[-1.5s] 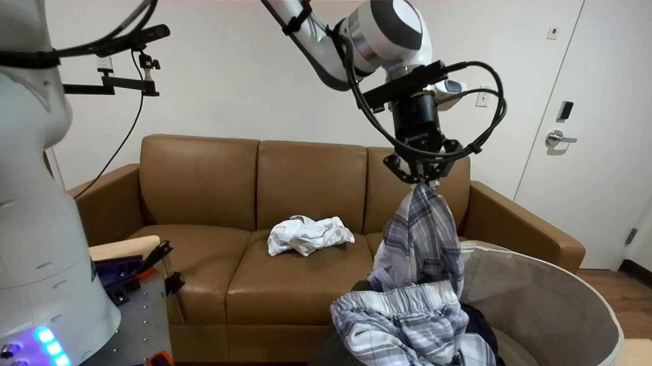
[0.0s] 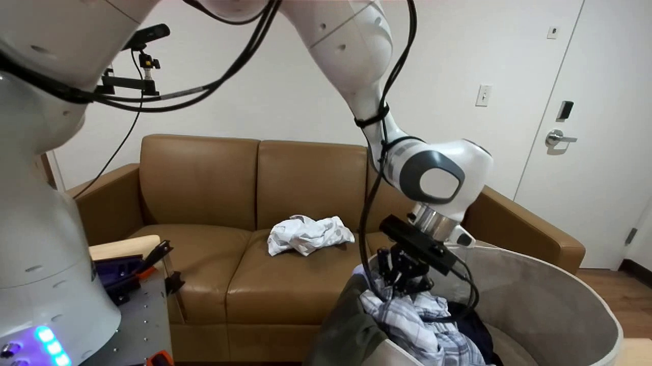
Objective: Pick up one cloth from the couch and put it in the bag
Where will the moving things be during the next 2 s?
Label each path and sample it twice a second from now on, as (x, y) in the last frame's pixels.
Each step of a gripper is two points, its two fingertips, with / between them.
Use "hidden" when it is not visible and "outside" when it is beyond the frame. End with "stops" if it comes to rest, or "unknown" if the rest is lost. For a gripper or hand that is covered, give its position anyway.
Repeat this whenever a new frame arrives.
gripper: (387, 300)/(385, 299) (381, 337)/(375, 329) (429, 308)/(402, 288) (443, 220)/(400, 207) (376, 199)/(342, 187)

